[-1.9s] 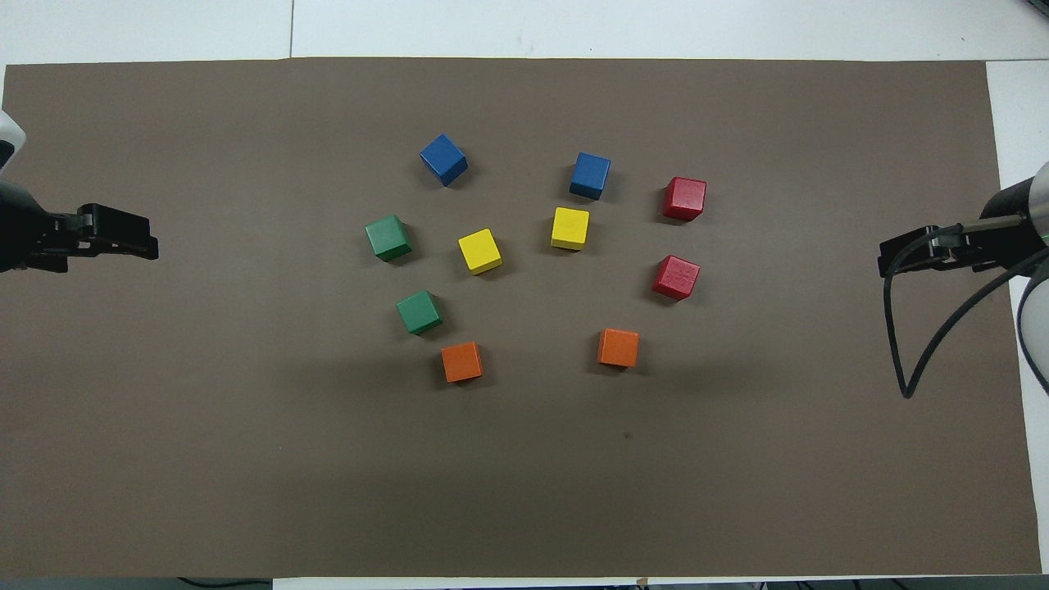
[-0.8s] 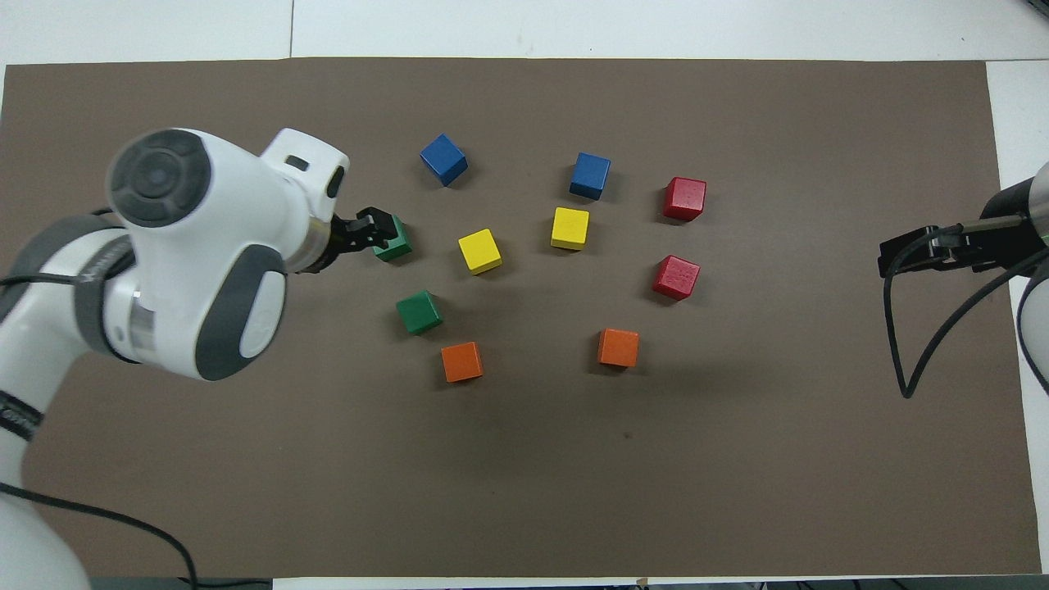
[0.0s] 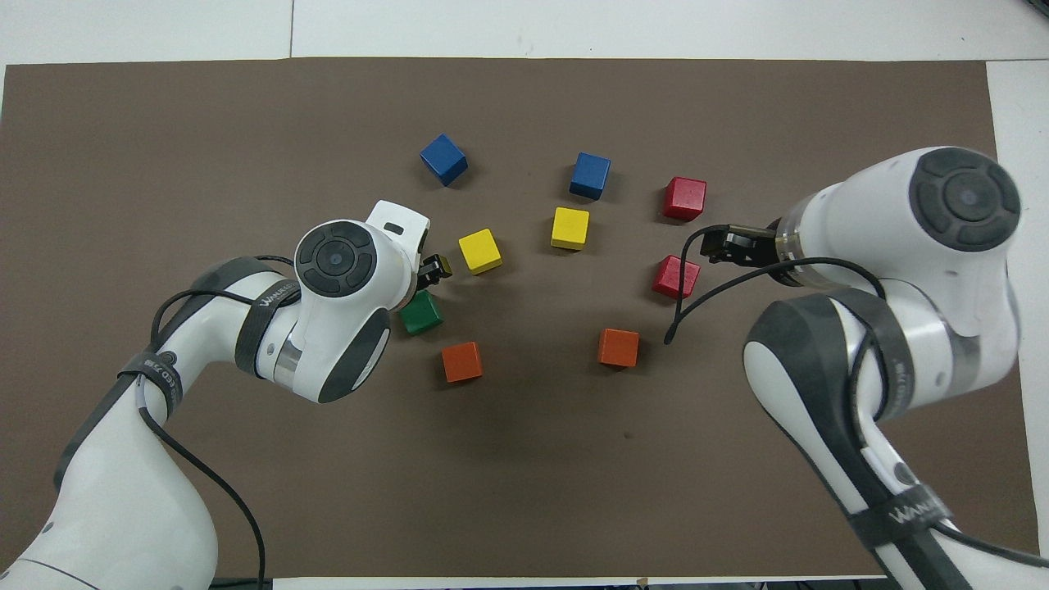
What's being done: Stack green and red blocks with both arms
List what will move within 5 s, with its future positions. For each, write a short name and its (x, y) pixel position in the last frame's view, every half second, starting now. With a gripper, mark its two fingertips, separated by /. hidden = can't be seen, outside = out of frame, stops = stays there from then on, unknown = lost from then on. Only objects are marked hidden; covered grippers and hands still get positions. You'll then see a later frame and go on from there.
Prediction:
green block: (420, 311) (420, 311) (309, 302) (239, 290) (202, 282) (203, 280) (203, 280) hidden (203, 280) stops
green block: hidden (388, 238) (388, 238) (388, 238) (388, 238) (388, 238) (388, 238) (388, 238) (355, 236) (182, 254) (169, 269)
red block: (675, 277) (675, 277) (675, 277) (675, 277) (675, 277) (744, 276) (838, 278) (846, 281) stops
robot's left gripper: (430, 275)/(376, 298) (431, 294)/(396, 312) (274, 279)/(239, 284) (214, 270)/(179, 269) (224, 265)/(177, 264) (305, 176)/(245, 199) (386, 194)/(334, 219) (406, 211)/(354, 233) (377, 225)/(346, 238) (201, 243)/(162, 245) (197, 265)/(161, 263)
robot's right gripper: (786, 273)/(717, 256) (720, 264)/(663, 242) (708, 275)/(653, 255) (701, 279)/(648, 260) (688, 276)/(655, 264) (735, 270)/(701, 263) (875, 275)/(840, 269) (861, 275)/(828, 271) (880, 275)/(823, 267) (876, 236)/(811, 233) (755, 207)/(692, 196)

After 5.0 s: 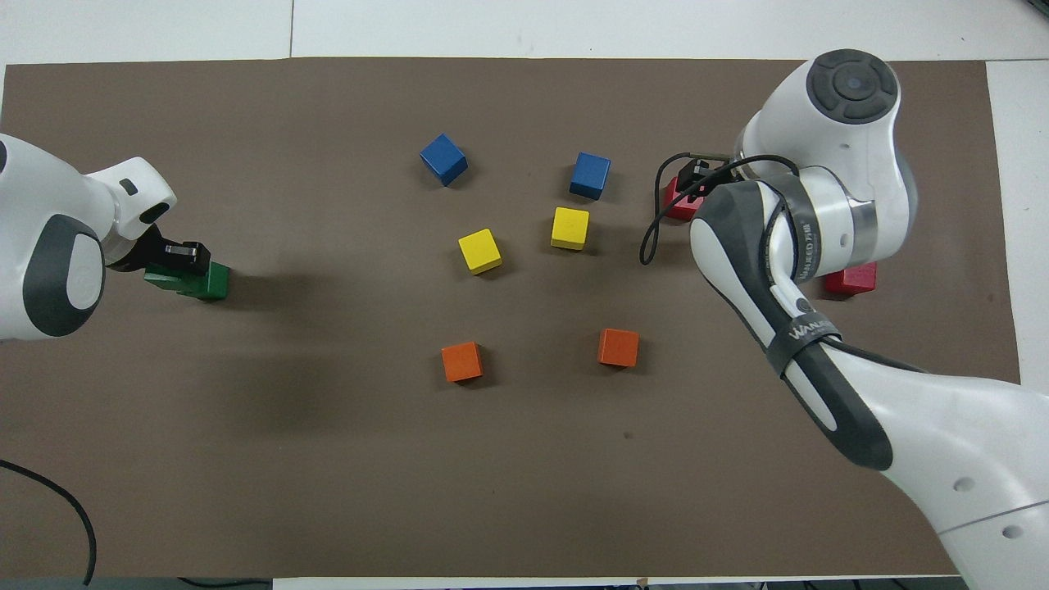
red block: (684, 198) hidden (684, 198) hidden hidden (863, 268) stops
robot's left gripper: (197, 265)/(161, 263) (205, 264)/(169, 262) (204, 264)/(169, 263) (212, 265)/(152, 262) (171, 250)/(100, 248) (119, 270)/(34, 270) (116, 271)/(30, 274) (127, 269)/(41, 271) (111, 262)/(22, 264) (87, 266)/outside (97, 267)/(2, 267)
robot's right gripper: (756, 208)/(693, 196) (714, 183)/(658, 169) (706, 194)/(652, 182) (696, 202)/(664, 194) (745, 203)/(712, 200) (889, 260)/(852, 256) (874, 265)/(839, 261) (876, 268)/(836, 263) (937, 263)/(865, 258) (965, 286)/(882, 291) (970, 285)/(886, 290)

